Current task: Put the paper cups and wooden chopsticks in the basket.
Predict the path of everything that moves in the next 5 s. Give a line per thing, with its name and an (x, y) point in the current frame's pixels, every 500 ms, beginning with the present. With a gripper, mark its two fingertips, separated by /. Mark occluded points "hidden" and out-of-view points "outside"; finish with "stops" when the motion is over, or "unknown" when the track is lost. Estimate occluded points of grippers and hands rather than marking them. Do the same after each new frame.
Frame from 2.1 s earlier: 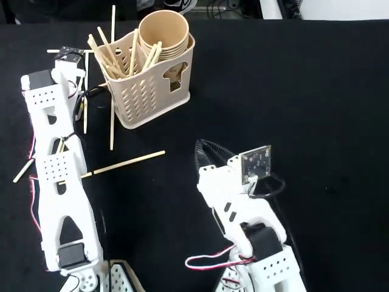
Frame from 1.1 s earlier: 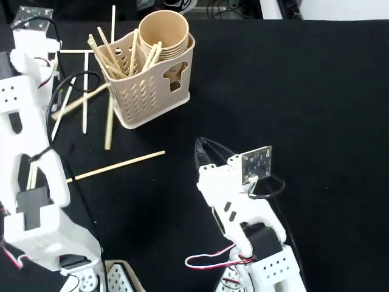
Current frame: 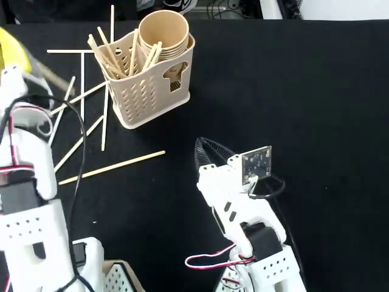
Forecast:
wooden chopstick: (15, 43) (70, 5) (82, 15) (94, 26) (106, 36) stops
wooden chopstick: (59, 120) (59, 120) hidden hidden hidden hidden (59, 120) (59, 120) (54, 125) (45, 134) (40, 140)
left gripper: (0, 32)/(1, 28) (43, 0)/(52, 0) (63, 14)/(74, 13) (84, 28)/(96, 25) (105, 41)/(119, 38) (66, 46)/(89, 36) (36, 102)/(55, 98) (43, 121)/(58, 119) (46, 128)/(58, 127) (41, 134)/(49, 134) (26, 136)/(32, 136)

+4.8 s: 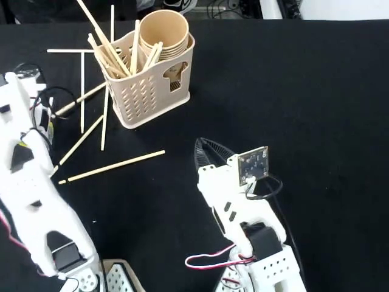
wooden chopstick: (105, 38) (105, 38) (105, 38) (105, 38) (108, 47) (113, 60) (114, 64) stops
wooden chopstick: (40, 140) hidden (60, 18) (97, 24) (114, 31) (124, 37) (128, 40) stops
wooden chopstick: (67, 157) (67, 157) (67, 157) (67, 157) (67, 157) (67, 157) (67, 157) (68, 158) (57, 149) (35, 102) (53, 36)
left gripper: (38, 137)/(43, 138) (8, 133)/(15, 132) (42, 41)/(50, 38) (89, 15)/(96, 13) (80, 56)/(90, 54) (57, 108)/(73, 106) (57, 141)/(74, 140) (67, 148)/(77, 148) (58, 135)/(64, 136) (32, 90)/(40, 88) (40, 26)/(50, 22)

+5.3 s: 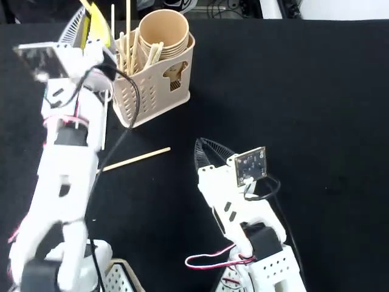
wooden chopstick: (100, 23) (124, 66) stops
wooden chopstick: (118, 165) (118, 165) (118, 165) (118, 165) (118, 165) (118, 167) (120, 173) (117, 163) (110, 129) (103, 87) (107, 51)
left gripper: (84, 6)/(92, 3) (93, 44)/(114, 36) (20, 162)/(39, 155) (36, 212)/(52, 204) stops
right gripper: (197, 140)/(201, 138) (197, 140)/(201, 138) (172, 177)/(179, 166) (143, 196)/(143, 179) (126, 180)/(125, 164) (122, 174)/(120, 162) (122, 176)/(120, 169) (121, 165)/(121, 161) (114, 132)/(115, 126) (103, 89)/(106, 84) (103, 53)/(109, 47)

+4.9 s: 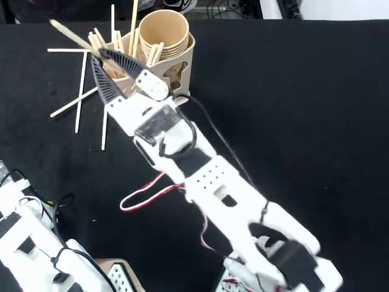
wooden chopstick: (97, 54) (130, 53) (140, 65) (145, 69) stops
wooden chopstick: (81, 92) (81, 92) (81, 92) (81, 92) (81, 92) (81, 92) (81, 92) (80, 93) (63, 134) (44, 144) (15, 134)
wooden chopstick: (84, 96) (84, 96) (84, 96) (84, 96) (84, 96) (84, 96) (84, 94) (84, 94) (92, 103) (98, 108) (98, 108)
left gripper: (36, 212)/(52, 204) (36, 212)/(52, 204) (40, 208)/(56, 201) (50, 180)/(66, 174) (62, 122)/(78, 120) (70, 109)/(86, 107) (73, 111)/(88, 110) (75, 112)/(80, 112) (60, 141)/(65, 141) (42, 167)/(47, 167) (18, 158)/(25, 156)
right gripper: (94, 55)/(99, 49) (123, 52)/(136, 44) (129, 57)/(145, 45) (160, 75)/(168, 68) (221, 131)/(226, 129) (228, 148)/(233, 146) (224, 154)/(229, 152) stops

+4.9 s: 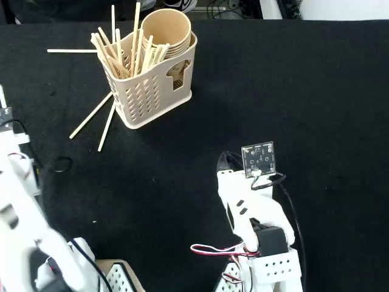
wooden chopstick: (135, 41) (135, 41) (135, 41) (135, 41) (138, 57) (140, 70) stops
wooden chopstick: (13, 143) (19, 96) (113, 13) (123, 36) (137, 57) (149, 73) stops
wooden chopstick: (98, 108) (98, 108) hidden hidden hidden (98, 108) (98, 108) (95, 110) (80, 117) (62, 124) (41, 118)
left gripper: (18, 173)/(25, 172) (15, 97)/(25, 91) (103, 10)/(112, 5) (119, 34)/(128, 31) (71, 63)/(85, 60) (40, 96)/(59, 93) (68, 122)/(84, 121) (84, 115)/(97, 114) (74, 120)/(82, 120) (60, 129)/(65, 129) (39, 137)/(45, 136)

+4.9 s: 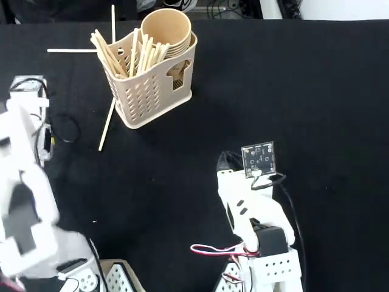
wooden chopstick: (43, 127) (35, 82) (74, 21) (108, 36) (117, 56) (122, 68) stops
wooden chopstick: (112, 109) (112, 109) (112, 109) hidden hidden (112, 109) (112, 109) (111, 109) (91, 129) (68, 159) (58, 167)
left gripper: (40, 149)/(46, 149) (34, 87)/(42, 84) (74, 26)/(83, 22) (106, 38)/(118, 33) (84, 86)/(99, 84) (80, 131)/(96, 130) (88, 133)/(102, 132) (96, 134)/(108, 134) (83, 154)/(88, 155) (55, 185)/(64, 185) (46, 172)/(62, 172)

